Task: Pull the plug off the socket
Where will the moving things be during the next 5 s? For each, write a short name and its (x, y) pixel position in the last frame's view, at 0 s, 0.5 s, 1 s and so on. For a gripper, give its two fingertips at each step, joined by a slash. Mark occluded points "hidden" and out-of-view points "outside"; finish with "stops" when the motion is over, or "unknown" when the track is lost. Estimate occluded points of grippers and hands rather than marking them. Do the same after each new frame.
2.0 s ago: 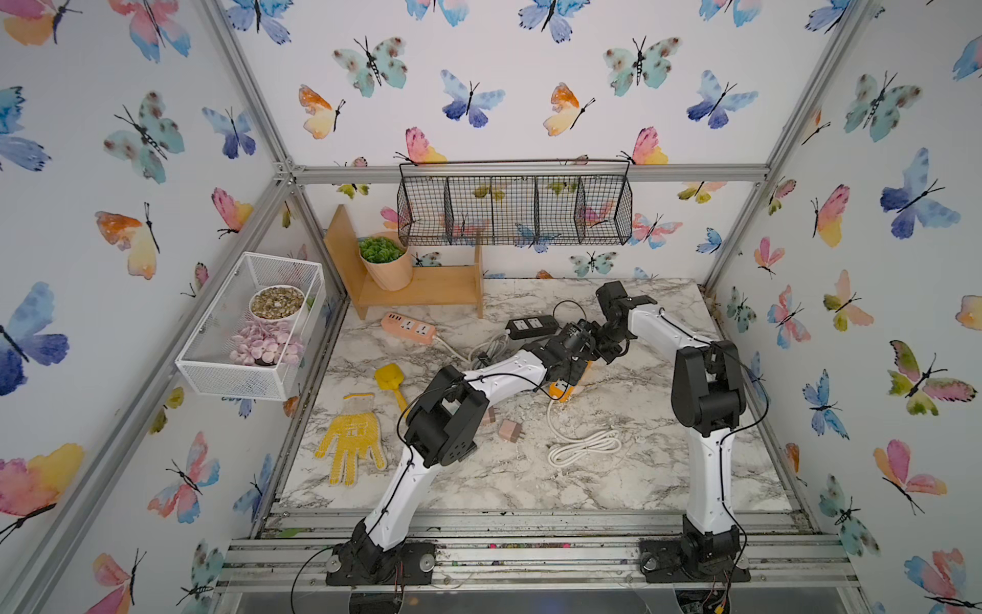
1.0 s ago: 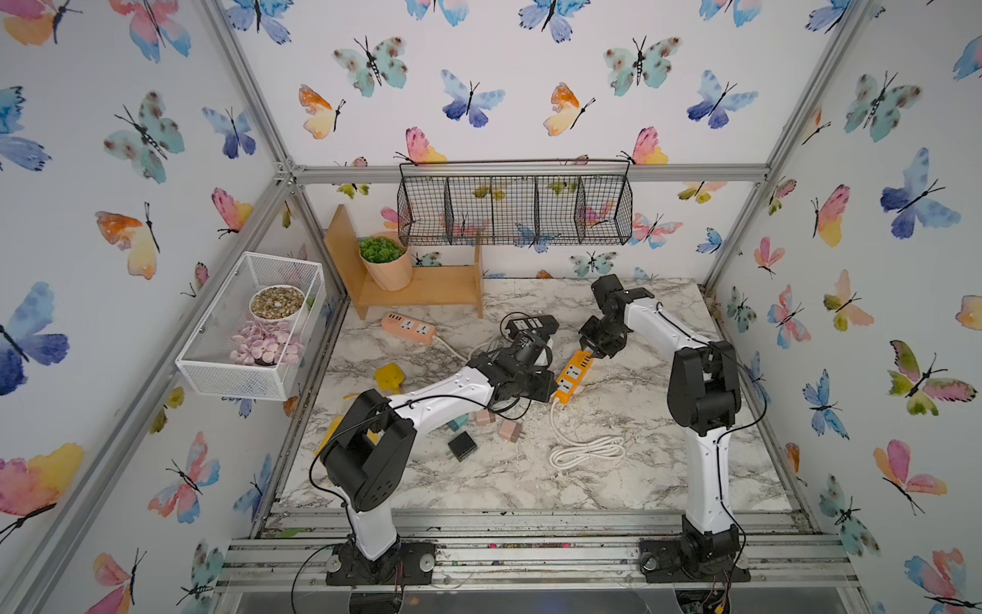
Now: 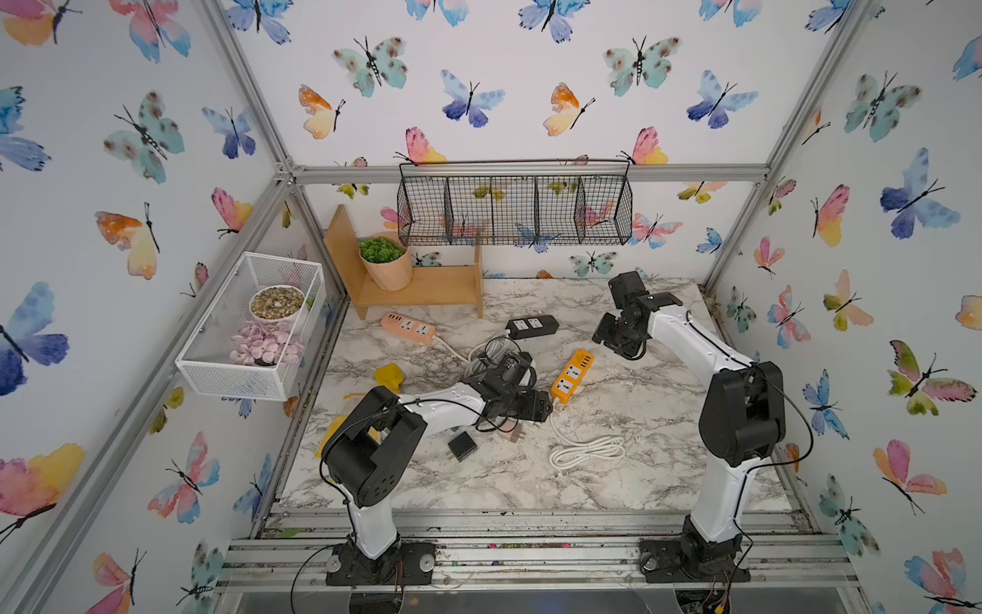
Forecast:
left gripper: (549, 399)/(546, 418) (535, 361)/(532, 384) (394, 359)/(420, 358) (385, 381)/(413, 379) stops
right gripper: (594, 339)/(606, 319) (592, 324)/(605, 302) (617, 327)/(641, 318) (621, 353)/(649, 348) (632, 345)/(661, 345) (639, 354)/(668, 354) (642, 368)/(670, 368) stops

